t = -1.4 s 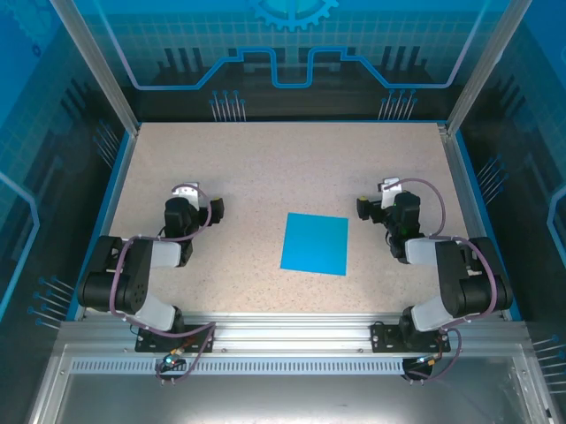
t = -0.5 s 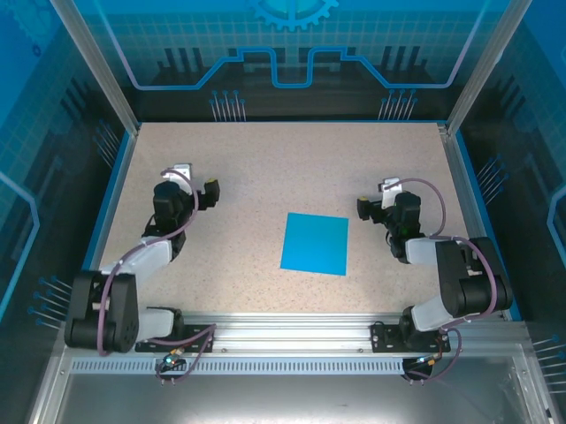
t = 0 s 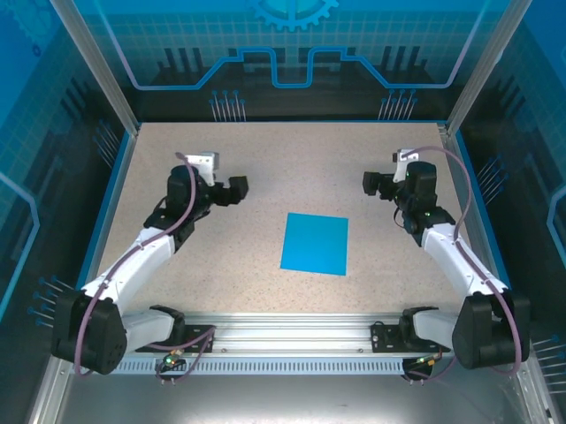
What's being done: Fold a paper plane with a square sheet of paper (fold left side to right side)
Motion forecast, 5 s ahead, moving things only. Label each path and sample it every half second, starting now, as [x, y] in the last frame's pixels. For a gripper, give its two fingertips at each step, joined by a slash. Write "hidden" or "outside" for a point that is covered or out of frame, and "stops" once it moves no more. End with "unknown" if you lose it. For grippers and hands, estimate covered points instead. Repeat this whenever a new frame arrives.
blue square paper: [315, 244] [314, 243] [313, 243] [312, 242] [322, 221] [335, 201] [323, 185] [315, 191] [308, 208] [300, 225] [294, 238]
robot's left gripper: [215, 176]/[243, 178] [285, 242]/[308, 248] [288, 252]/[311, 256] [288, 252]/[312, 256] [280, 232]/[304, 233] [260, 198]/[280, 199] [277, 181]/[289, 189] [288, 183]/[289, 185] [284, 207]/[284, 207] [274, 232]/[274, 232] [272, 235]/[273, 235]
robot's right gripper: [370, 174]/[402, 174] [326, 222]/[355, 222] [322, 231]/[351, 231] [316, 238]/[338, 237] [316, 241]/[321, 241] [327, 202]/[330, 202] [324, 190]/[324, 188] [321, 193]/[322, 191] [325, 198]/[344, 197] [337, 218]/[360, 222] [321, 225]/[330, 227]

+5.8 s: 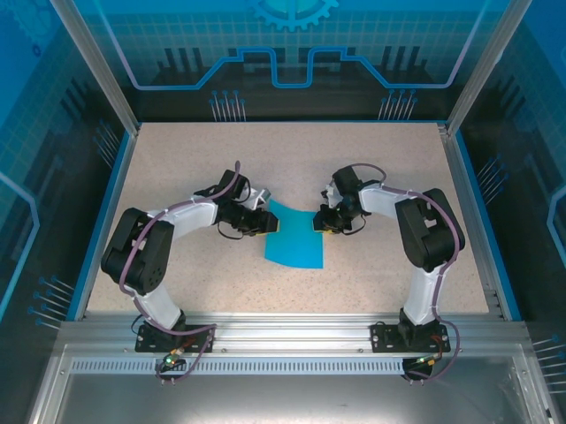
blue square paper: [294, 237] [299, 236] [303, 236] stops
robot's left gripper: [272, 232]/[279, 230] [286, 228]/[296, 225] [293, 230]/[302, 226] [296, 230]/[301, 228] [294, 230]/[302, 228] [285, 234]/[297, 230] [290, 240]/[301, 236] stops
robot's right gripper: [315, 230]/[319, 231] [315, 230]/[319, 231] [315, 228]/[320, 230] [307, 212]/[315, 217] [307, 221]/[307, 221] [318, 228]/[318, 228] [317, 230]/[322, 231] [328, 228]/[336, 230] stops

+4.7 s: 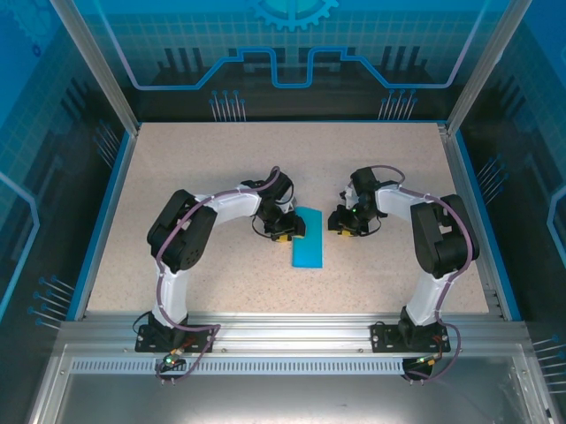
robot's left gripper: [290, 241]/[302, 238] [290, 241]/[302, 238] [290, 241]/[302, 238] [290, 241]/[302, 238] [288, 234]/[301, 232] [305, 237]/[313, 235] [295, 246]/[303, 245] [288, 240]/[297, 238] [300, 233]/[308, 231] [290, 237]/[298, 235] [299, 220]/[307, 218]
robot's right gripper: [330, 230]/[338, 233] [330, 231]/[337, 234] [321, 233]/[324, 234] [318, 239]/[320, 240] stops

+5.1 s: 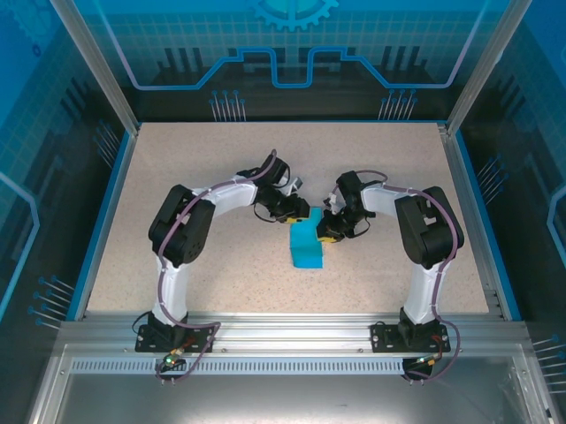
robot's left gripper: [300, 220]/[308, 218] [297, 222]/[305, 219] [288, 205]/[296, 202] [291, 216]/[299, 213] [297, 237]/[306, 234] [297, 238]/[306, 236] [297, 239]/[306, 236] [299, 243]/[308, 241] [298, 255]/[307, 255] [298, 270]/[306, 271] [304, 242]/[313, 242]
robot's right gripper: [318, 240]/[321, 241] [318, 240]/[321, 241] [318, 240]/[321, 241] [318, 240]/[320, 241] [318, 239]/[320, 240] [312, 221]/[314, 222] stops

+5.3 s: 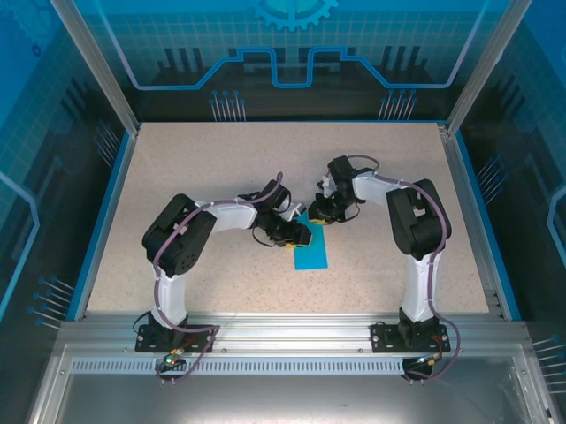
robot's left gripper: [301, 246]/[310, 245] [301, 246]/[310, 245] [303, 238]/[312, 237] [299, 223]/[308, 221] [286, 207]/[296, 204] [294, 235]/[305, 233] [293, 238]/[303, 235] stops
robot's right gripper: [309, 220]/[313, 222] [321, 226]/[323, 227] [321, 261]/[322, 262] [321, 262]/[322, 262] [319, 253]/[327, 255] [326, 236]/[336, 239] [324, 228]/[335, 231] [316, 213]/[327, 217] [314, 215]/[325, 219] [311, 218]/[320, 221] [312, 223]/[320, 225]

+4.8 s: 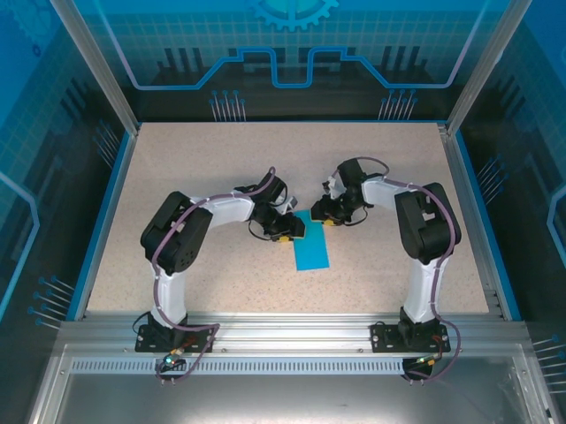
robot's left gripper: [292, 240]/[303, 237] [292, 237]/[305, 239] [302, 248]/[317, 258] [314, 250]/[331, 264] [316, 254]/[332, 270] [314, 255]/[325, 267] [319, 259]/[322, 262] [318, 260]/[319, 261] [311, 252]/[312, 253] [303, 248]/[304, 249] [300, 245]/[301, 245]
robot's right gripper: [312, 220]/[320, 222] [311, 224]/[318, 227] [313, 224]/[316, 226] [313, 224]/[316, 225] [313, 224]/[316, 226] [314, 225]/[316, 226] [314, 226]/[317, 228] [319, 208]/[332, 215] [337, 227]/[342, 230] [325, 258]/[326, 258] [325, 262]/[327, 263]

